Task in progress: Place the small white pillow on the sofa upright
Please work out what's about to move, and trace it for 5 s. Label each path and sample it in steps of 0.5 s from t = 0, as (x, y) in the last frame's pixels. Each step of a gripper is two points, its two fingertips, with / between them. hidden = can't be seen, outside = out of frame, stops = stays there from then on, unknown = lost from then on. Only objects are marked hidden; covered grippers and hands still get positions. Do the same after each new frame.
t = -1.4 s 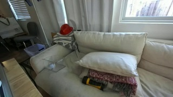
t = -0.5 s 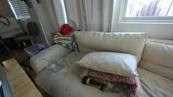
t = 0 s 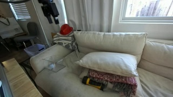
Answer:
gripper: (57, 23)/(51, 23) (69, 44)/(66, 39) (76, 45)/(76, 39) (76, 45)/(76, 39) (84, 52)/(84, 45) (90, 61)/(91, 54) (93, 64)/(94, 56) (94, 64)/(94, 56) (97, 66)/(96, 58) (97, 71)/(97, 62) (99, 72)/(98, 64)

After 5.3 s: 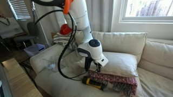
small white pillow: (109, 64) (109, 64) (109, 60) (109, 55) (106, 51) (105, 48) (112, 49) (111, 49) (105, 48) (103, 47) (104, 48)
gripper: (99, 71)/(99, 65) (100, 69)/(100, 68) (100, 65)/(100, 65) (101, 52)/(101, 52) (98, 44)/(98, 44) (99, 38)/(99, 37) (105, 37)/(105, 37) (104, 39)/(104, 39) (98, 38)/(97, 38) (101, 39)/(100, 38) (104, 37)/(104, 37)

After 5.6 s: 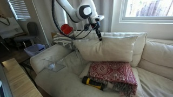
small white pillow: (105, 50) (105, 50) (105, 48) (107, 48) (109, 48) stops
gripper: (101, 40)/(101, 40) (101, 41)/(101, 41) (101, 39)/(101, 39) (103, 38)/(103, 38) (104, 37)/(105, 37) (105, 38)/(106, 36) (104, 37)/(105, 32) (104, 36)/(104, 31) (106, 37)/(105, 31) (107, 36)/(106, 32) (108, 36)/(107, 31)

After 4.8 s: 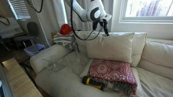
small white pillow: (110, 47) (110, 47) (110, 47) (110, 47) (110, 47) (110, 47) (110, 47) (110, 47) (110, 48) (109, 48) (106, 46)
gripper: (108, 35)/(107, 31) (109, 35)/(108, 31) (118, 34)/(119, 29) (122, 37)/(125, 33) (124, 40)/(130, 35) (122, 40)/(130, 35) (124, 39)/(132, 34) (123, 39)/(128, 33) (121, 40)/(123, 36) (121, 41)/(122, 39) (118, 38)/(118, 37)

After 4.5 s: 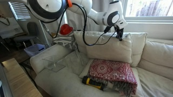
small white pillow: (109, 48) (106, 46) (103, 45) (100, 44) (99, 44) (98, 43) (93, 41) (86, 41) (83, 41) (81, 40) (80, 40)
gripper: (121, 41)/(122, 40) (117, 38)/(118, 37) (110, 33)/(110, 32) (103, 31)/(103, 30) (103, 31)/(103, 30) (102, 30)/(102, 29) (90, 27)/(90, 26) (81, 27)/(81, 26) (77, 28)/(77, 28) (73, 28)/(73, 28) (73, 28)/(71, 28)

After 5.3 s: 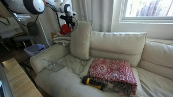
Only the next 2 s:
gripper: (73, 29)/(69, 27) (73, 27)/(68, 25) (76, 21)/(70, 19) (82, 16)/(76, 14) (87, 11)/(82, 10)

